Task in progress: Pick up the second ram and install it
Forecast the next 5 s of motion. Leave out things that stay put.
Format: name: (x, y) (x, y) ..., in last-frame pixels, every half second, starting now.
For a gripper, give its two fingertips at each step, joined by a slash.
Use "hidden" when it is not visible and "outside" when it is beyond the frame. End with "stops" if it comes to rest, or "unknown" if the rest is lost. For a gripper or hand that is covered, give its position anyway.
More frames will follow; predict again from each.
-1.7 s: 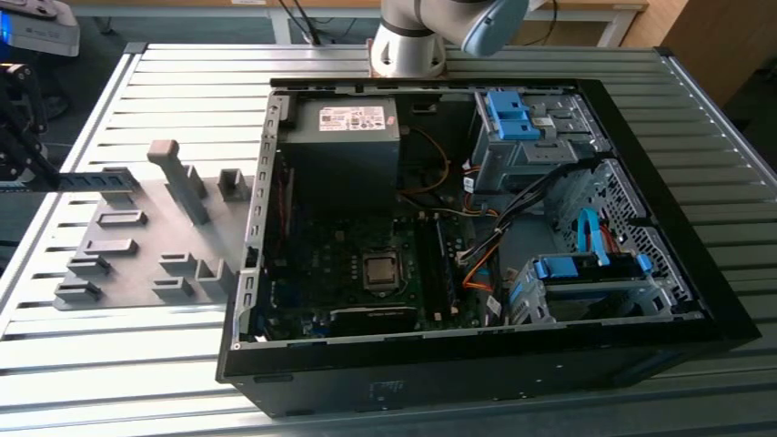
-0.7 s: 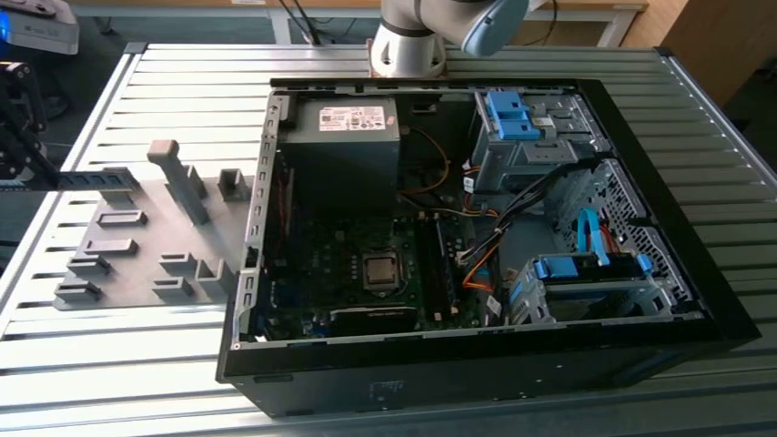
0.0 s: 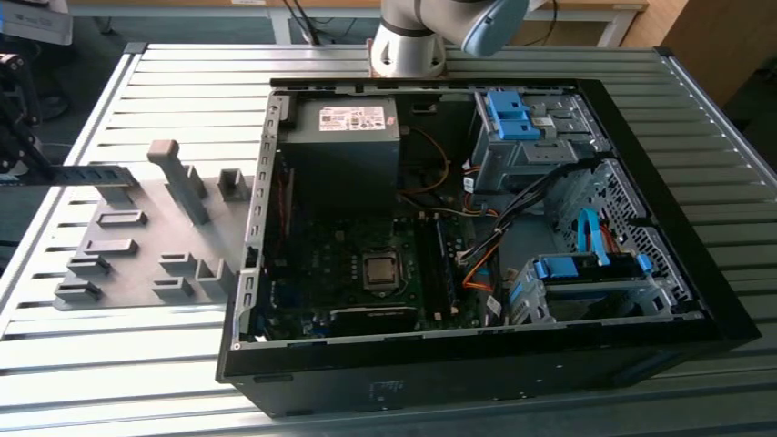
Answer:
blue RAM stick: (56, 176) (47, 170) (39, 164) (32, 158) (26, 152) (19, 145) (12, 138) (5, 131) stops
gripper: (49, 179)/(47, 183) (44, 173)/(42, 177) (39, 168)/(37, 172) (33, 163)/(31, 166) (27, 157)/(25, 160) (21, 151)/(19, 154) (14, 144)/(12, 147) (7, 136)/(5, 140) stops

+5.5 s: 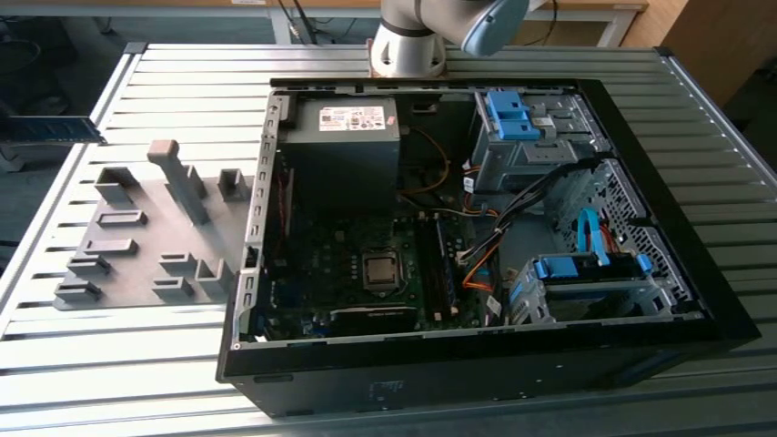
blue RAM stick: (8, 130) (11, 130) (14, 130) (17, 130) (20, 130) (24, 130) (27, 130) (30, 130) (33, 129) (37, 129) (41, 129)
gripper: (12, 135)/(9, 139) (13, 135)/(11, 139) (16, 135)/(14, 139) (19, 135)/(17, 139) (22, 135)/(20, 139) (25, 135)/(23, 139) (28, 135)/(26, 139) (31, 135)/(29, 139) (35, 135)/(33, 139) (40, 135)/(37, 139) (43, 135)/(41, 139)

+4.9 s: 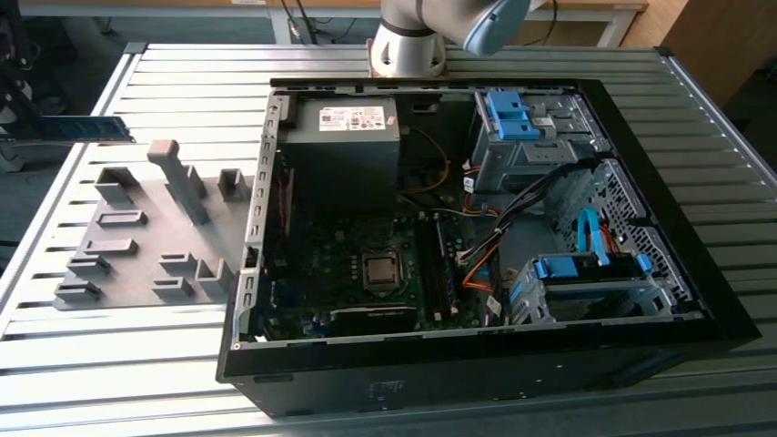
blue RAM stick: (40, 129) (44, 129) (47, 129) (50, 129) (54, 129) (58, 129) (61, 129) (63, 129) (65, 129) stops
gripper: (42, 135)/(40, 139) (46, 135)/(44, 138) (49, 135)/(47, 138) (52, 135)/(50, 138) (57, 135)/(55, 138) (60, 135)/(58, 138) (62, 135)/(60, 138) (64, 135)/(62, 138) (66, 135)/(64, 138) stops

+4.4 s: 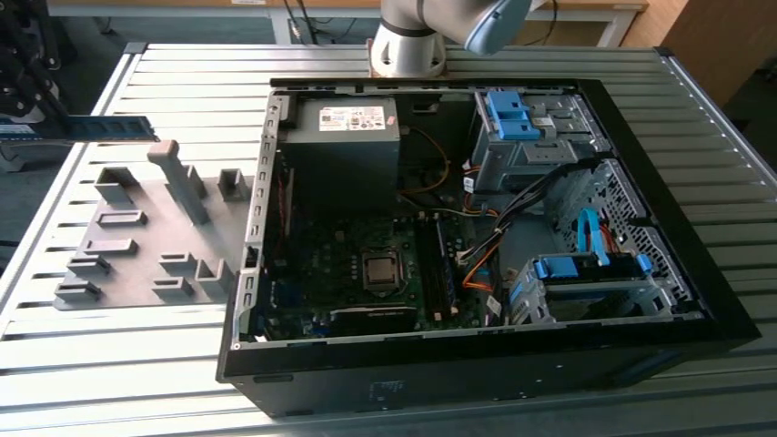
blue RAM stick: (67, 129) (70, 129) (72, 129) (75, 129) (77, 129) (79, 129) (81, 129) (83, 129) (85, 129) stops
gripper: (68, 135)/(66, 138) (71, 135)/(69, 138) (73, 135)/(71, 138) (76, 134)/(74, 138) (80, 134)/(78, 138) (82, 134)/(80, 138) (83, 134)/(81, 138) (84, 134)/(83, 138) stops

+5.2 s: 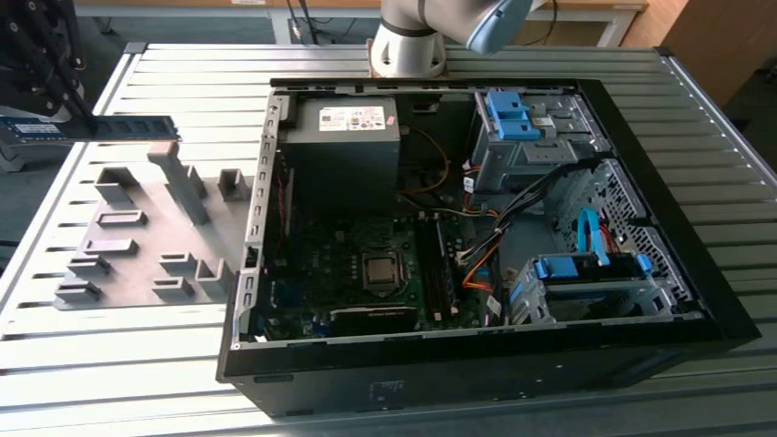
blue RAM stick: (91, 129) (94, 129) (96, 129) (98, 129) (104, 128) (110, 127) (116, 127) (121, 127) (127, 127) (132, 127) (136, 127)
gripper: (91, 134)/(89, 138) (93, 134)/(91, 138) (95, 134)/(94, 138) (97, 134)/(96, 138) (102, 134)/(101, 138) (109, 134)/(107, 138) (115, 134)/(113, 137) (120, 134)/(118, 137) (125, 134)/(124, 137) (130, 134)/(128, 137) (135, 134)/(133, 137)

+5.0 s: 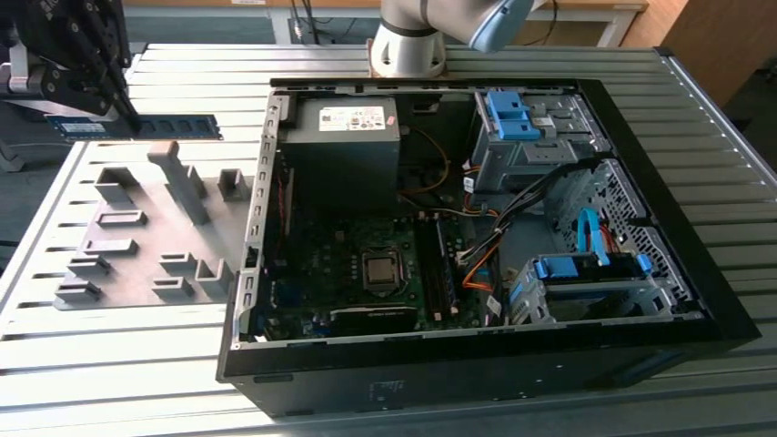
blue RAM stick: (136, 127) (141, 127) (146, 127) (151, 127) (155, 127) (159, 127) (164, 127) (168, 126) (176, 126) (187, 126) (202, 125)
gripper: (135, 134)/(133, 137) (139, 134)/(138, 137) (144, 134)/(142, 137) (148, 133)/(146, 137) (151, 133)/(150, 137) (155, 133)/(154, 137) (160, 133)/(158, 137) (165, 133)/(163, 137) (171, 133)/(170, 136) (180, 133)/(179, 136) (201, 133)/(200, 136)

